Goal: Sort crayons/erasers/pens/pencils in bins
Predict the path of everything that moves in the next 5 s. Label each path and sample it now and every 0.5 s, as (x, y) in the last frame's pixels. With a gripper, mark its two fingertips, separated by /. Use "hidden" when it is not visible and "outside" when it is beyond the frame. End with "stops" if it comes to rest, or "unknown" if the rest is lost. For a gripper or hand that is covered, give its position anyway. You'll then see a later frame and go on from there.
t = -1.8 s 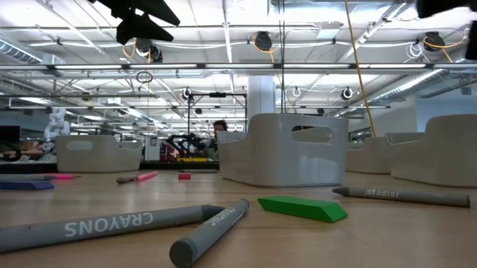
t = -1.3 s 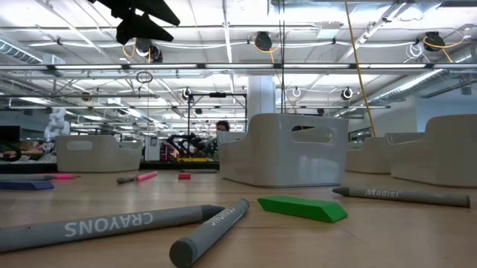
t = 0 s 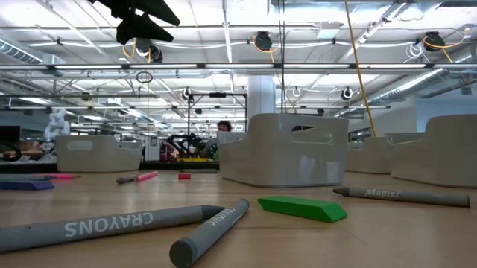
robot's right gripper: outside outside outside (433, 65)/(433, 66) (336, 62)/(337, 63) (350, 110)/(351, 110) (365, 139)/(366, 139) (361, 148)/(364, 147) (337, 104)/(342, 105) (334, 73)/(338, 76) (333, 54)/(336, 59)

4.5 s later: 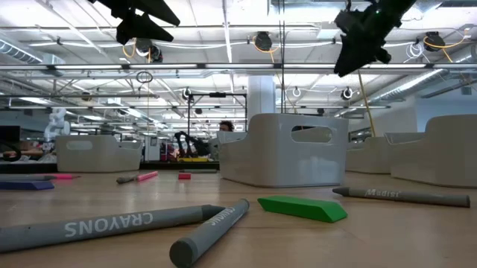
robot's left gripper: (174, 40)/(180, 24) (174, 40)/(180, 24) (177, 35)/(183, 19) (180, 29)/(187, 11) (184, 21)/outside outside outside outside outside outside outside
robot's right gripper: (334, 73)/(338, 76) (333, 54)/(336, 59) (337, 62)/(339, 67) (338, 74)/(338, 79) (362, 50)/(361, 53) outside/(372, 0) outside outside/(465, 81) (437, 177)/(427, 179) (442, 217)/(431, 210) (442, 216)/(441, 215)

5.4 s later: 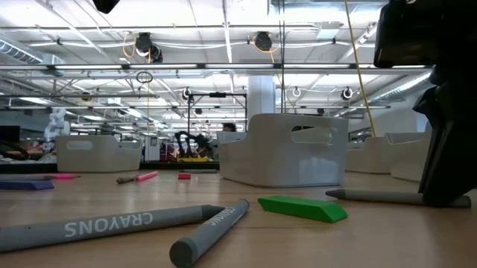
white plastic bin: (283, 151) (283, 151) (283, 151) (283, 151) (283, 151) (283, 151) (282, 151) (270, 150) stops
gray Madisi crayon: (399, 197) (350, 118) hidden hidden (259, 106) hidden hidden hidden hidden hidden hidden
robot's left gripper: outside outside outside (170, 1)/outside (167, 8)/outside (173, 3)/outside (198, 32)/(202, 18) (196, 11)/outside (188, 8)/outside outside outside
robot's right gripper: (442, 211)/(441, 211) (396, 134)/(395, 134) (279, 8)/(279, 10) (246, 46)/(247, 46) (266, 92)/(266, 92) (273, 133)/(273, 133) (266, 146)/(267, 146) (282, 154)/(283, 154) (271, 107)/(278, 113) outside/(456, 19) outside

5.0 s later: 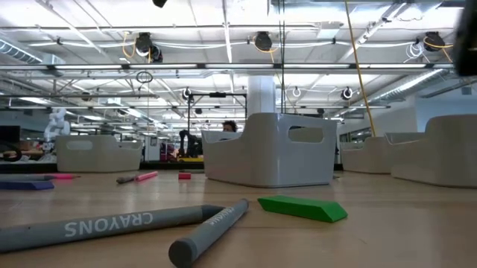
gray crayon: hidden hidden hidden hidden (391, 51) (285, 19) (243, 43) (229, 81) hidden hidden hidden
robot's left gripper: outside outside outside outside outside outside outside outside (150, 17)/outside (155, 58)/(164, 42) (125, 105)/(141, 95)
robot's right gripper: outside outside outside outside (466, 77)/(458, 78) (287, 19)/(286, 21) (224, 23)/(224, 25) (224, 79)/(226, 80) (259, 143)/(260, 143) (260, 117)/(267, 123) (268, 5)/(270, 13)

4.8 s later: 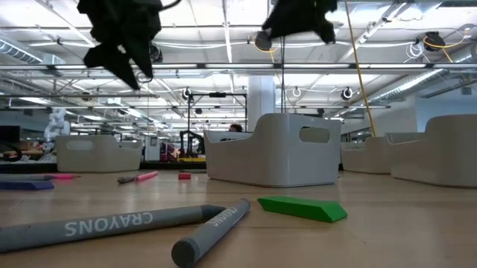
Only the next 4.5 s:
gray crayon: (127, 179) (127, 179) (127, 179) (125, 179) (122, 179) (140, 153) (173, 108) (205, 63) hidden hidden
robot's left gripper: (141, 89)/(153, 77) (120, 115)/(138, 109) (104, 121)/(130, 115) (108, 167)/(138, 165) (116, 183)/(125, 183) (75, 169)/(80, 170) (122, 110)/(126, 109) (210, 62)/(211, 60) (247, 41)/(249, 39) (273, 95)/(276, 94)
robot's right gripper: (265, 32)/(269, 39) (288, 19)/(290, 26) (311, 7)/(311, 13) outside/(312, 6) outside/(310, 2) outside/(310, 3) (312, 31)/(313, 34) (306, 41)/(308, 44) (321, 51)/(322, 55) (348, 39)/(348, 45)

